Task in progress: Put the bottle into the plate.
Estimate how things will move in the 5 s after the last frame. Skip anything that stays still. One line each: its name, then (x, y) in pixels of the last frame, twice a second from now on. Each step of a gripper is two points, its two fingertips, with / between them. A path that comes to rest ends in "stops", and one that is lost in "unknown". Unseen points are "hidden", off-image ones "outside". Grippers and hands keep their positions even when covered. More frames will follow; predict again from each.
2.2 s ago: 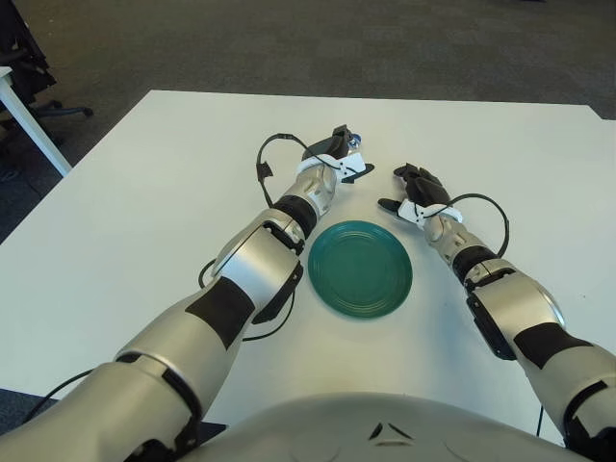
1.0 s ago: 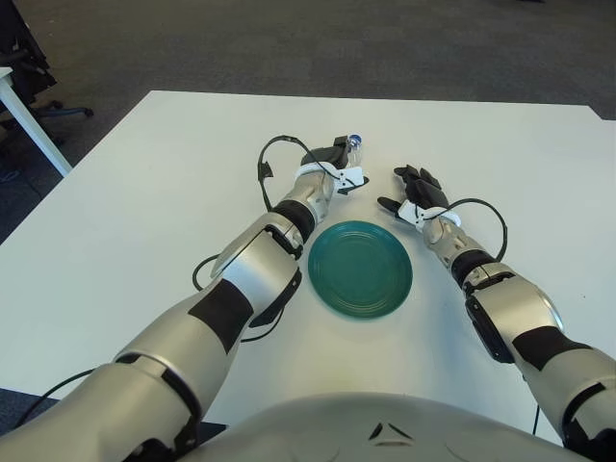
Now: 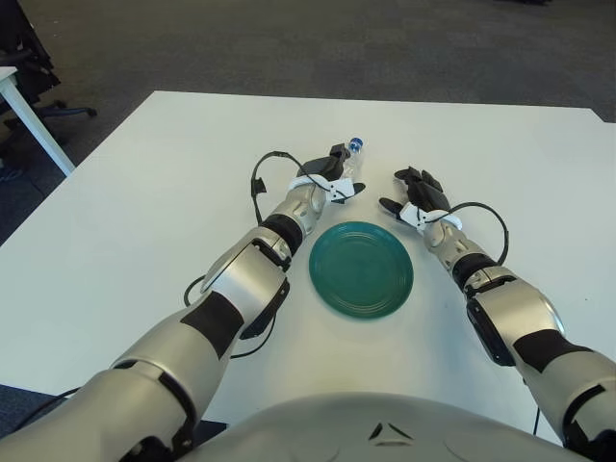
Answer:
clear plastic bottle with blue cap: (347, 170) (348, 181) (348, 191) (349, 200) (350, 205) (350, 206) (348, 206) stops
green plate: (361, 269) (362, 267) (364, 265) (364, 267) (359, 283) stops
left gripper: (365, 186)/(350, 155) (362, 203)/(350, 167) (359, 220)/(350, 178) (357, 236)/(350, 189) (359, 245)/(350, 196) (360, 246)/(350, 197) (356, 237)/(345, 190) (351, 224)/(337, 180) (347, 214)/(335, 170) (344, 206)/(336, 160) (346, 179)/(341, 132)

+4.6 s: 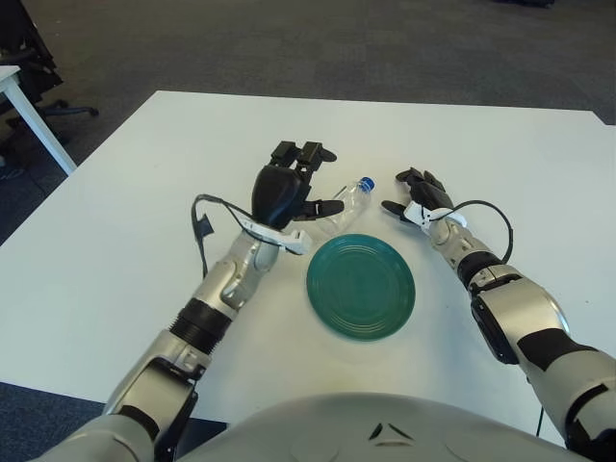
left gripper: (344, 205)/(336, 158) (347, 177)/(341, 131) (352, 167)/(343, 125) (356, 163)/(344, 121) (364, 169)/(348, 126) (365, 175)/(346, 133) (361, 182)/(338, 144) (358, 189)/(332, 156) (361, 200)/(333, 168) (366, 214)/(339, 180) (367, 227)/(341, 192)

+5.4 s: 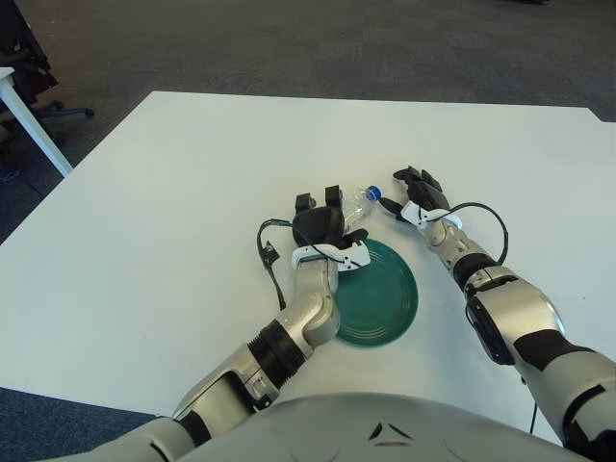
clear plastic bottle with blue cap: (349, 212) (349, 212) (348, 211) (343, 208) (342, 209) (342, 209) (342, 209) (339, 208) (337, 206) stops
green plate: (364, 293) (366, 295) (364, 295) (353, 281) (348, 276) stops
left gripper: (367, 232)/(341, 195) (366, 234)/(341, 197) (365, 234)/(340, 197) (354, 231)/(333, 193) (351, 231)/(333, 191) (352, 232)/(335, 191) (351, 232)/(335, 190) (350, 229)/(334, 187) (349, 224)/(334, 183) stops
right gripper: (380, 199)/(393, 174) (378, 199)/(392, 174) (375, 200)/(388, 174) (368, 198)/(380, 173) (367, 196)/(377, 171) (367, 194)/(377, 170) (367, 194)/(376, 170) (366, 193)/(377, 170) (370, 195)/(383, 171) (379, 198)/(393, 173) (386, 198)/(400, 174)

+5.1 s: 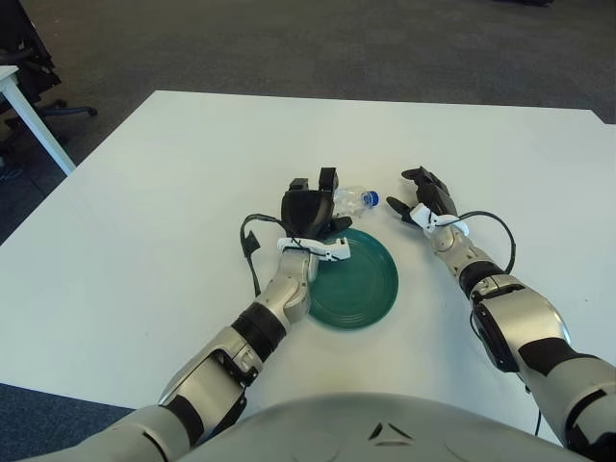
clear plastic bottle with blue cap: (340, 202) (338, 198) (337, 186) (337, 181) (338, 187) (337, 206) (337, 226) (336, 235) (338, 246) (350, 259) (356, 269)
left gripper: (351, 220)/(336, 180) (350, 216)/(335, 176) (348, 206)/(334, 165) (347, 202)/(333, 160) (346, 209)/(333, 165) (345, 230)/(333, 183) (344, 250)/(333, 201) (343, 259)/(332, 210) (343, 270)/(334, 222) (346, 283)/(337, 236) (350, 290)/(343, 243)

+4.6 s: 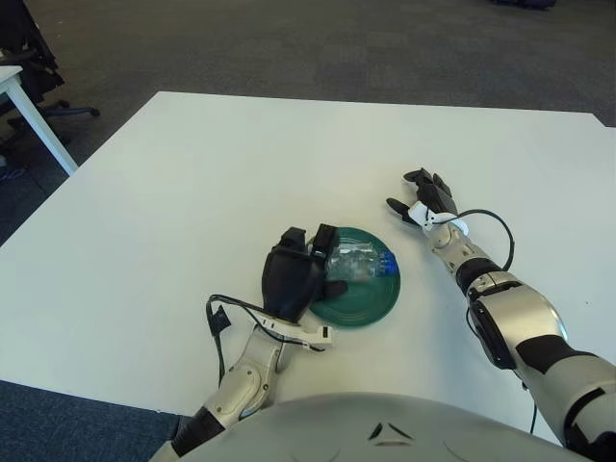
clear plastic bottle with blue cap: (352, 262) (357, 269) (355, 269) (343, 268) (342, 267) stops
green plate: (349, 276) (350, 277) (348, 278) (337, 278) stops
left gripper: (346, 286)/(338, 239) (351, 290)/(343, 243) (352, 291)/(342, 244) (348, 288)/(334, 235) (335, 259)/(324, 209) (322, 229)/(314, 184) (303, 203)/(300, 165) (270, 195)/(280, 171) (256, 192)/(270, 174) stops
right gripper: (387, 199)/(403, 176) (387, 199)/(403, 176) (387, 199)/(403, 176) (387, 199)/(403, 176) (387, 199)/(403, 176) (386, 199)/(403, 175) (386, 198)/(402, 175) (386, 195)/(403, 172) (388, 189)/(404, 169) (393, 182)/(404, 164) (399, 182)/(402, 163)

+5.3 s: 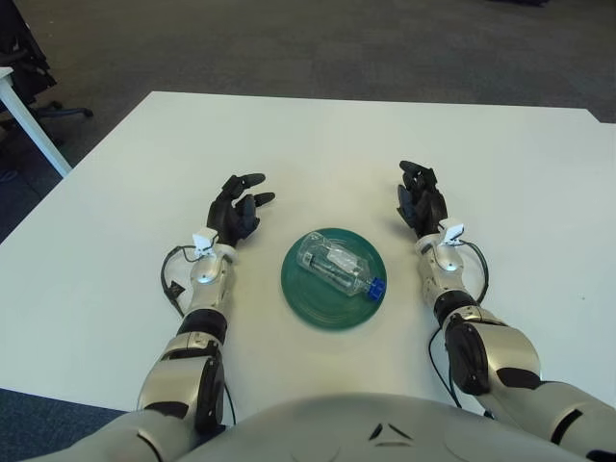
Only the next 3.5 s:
left gripper: (249, 195)/(265, 177) (251, 201)/(263, 187) (254, 208)/(263, 194) (255, 218)/(262, 200) (257, 223)/(262, 198) (260, 225)/(263, 195) (263, 227)/(263, 195) (267, 229)/(263, 195)
right gripper: (400, 186)/(400, 164) (407, 168)/(414, 154) (412, 165)/(421, 150) (421, 183)/(430, 151) (426, 203)/(433, 167) (430, 218)/(435, 189) (430, 217)/(432, 197) (425, 210)/(426, 197)

